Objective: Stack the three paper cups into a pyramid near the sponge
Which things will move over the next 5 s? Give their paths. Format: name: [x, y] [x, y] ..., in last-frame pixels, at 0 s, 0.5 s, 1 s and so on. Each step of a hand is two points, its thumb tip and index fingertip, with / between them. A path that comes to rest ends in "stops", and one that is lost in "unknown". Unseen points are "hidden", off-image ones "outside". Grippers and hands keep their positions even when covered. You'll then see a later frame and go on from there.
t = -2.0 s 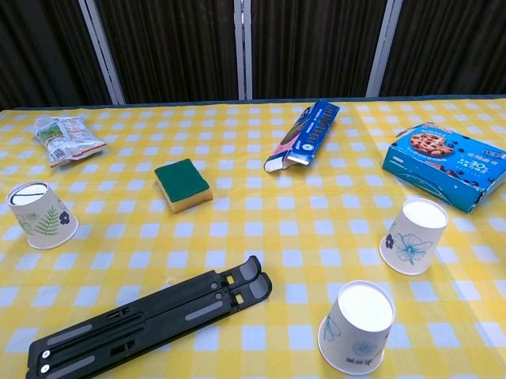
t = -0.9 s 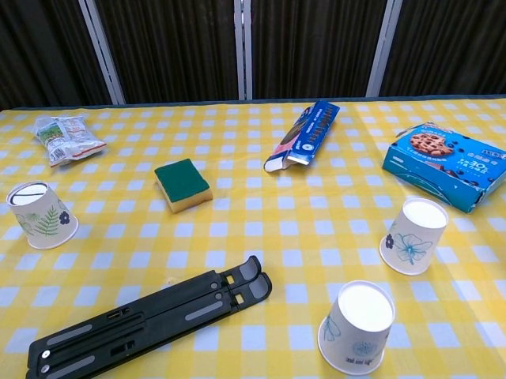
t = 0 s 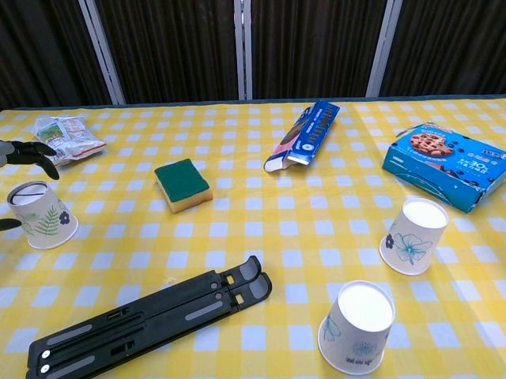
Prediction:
paper cup with green fern print: [43, 216] [40, 212] [105, 171] [179, 178] [207, 190] [211, 199] stops
left robot hand: [21, 223]/[57, 178] [22, 209]/[52, 186] [87, 168]/[117, 144] [166, 174]/[191, 150] [189, 185]/[215, 147] [175, 187]/[210, 121] [34, 185]/[67, 88] outside outside outside outside
right robot hand: outside outside outside outside outside outside outside outside [500, 308]/[461, 217] [478, 352]/[384, 261] [435, 366]/[348, 285]

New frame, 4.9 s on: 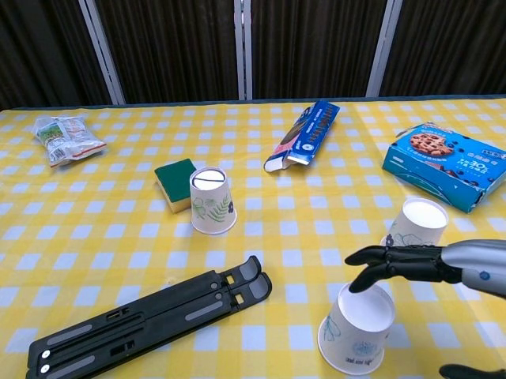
paper cup with flowers and lettering: [357, 328] [357, 328] [358, 331] [361, 331] [350, 277] [320, 212] [297, 193] [284, 200] [280, 205] [269, 204] [266, 201]
right robot hand: [440, 370]/[350, 290] [416, 347]/[338, 265] [408, 348]/[343, 282] [396, 334]/[350, 289] [383, 280]/[342, 235] [345, 212]/[319, 173] [315, 193]/[299, 157] [299, 200]/[285, 166] [290, 205]/[279, 172] [276, 203]/[266, 170] [273, 201]/[264, 168]

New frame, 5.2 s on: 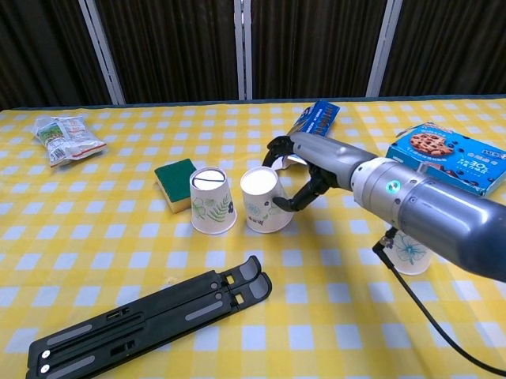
paper cup with large blue flower: [414, 237] [414, 237] [414, 237] [414, 237] [414, 236] [412, 235] [388, 209] [333, 151] [277, 133] [243, 150] [239, 155]
right robot hand: [274, 200]/[264, 167] [280, 204]/[264, 159] [318, 205]/[296, 144] [394, 221]/[361, 159] [427, 236]/[398, 190] [429, 235]/[405, 196] [403, 209]/[383, 172] [347, 151]/[330, 112] [288, 131]/[274, 92] [250, 148]/[236, 111] [244, 155]/[231, 118]

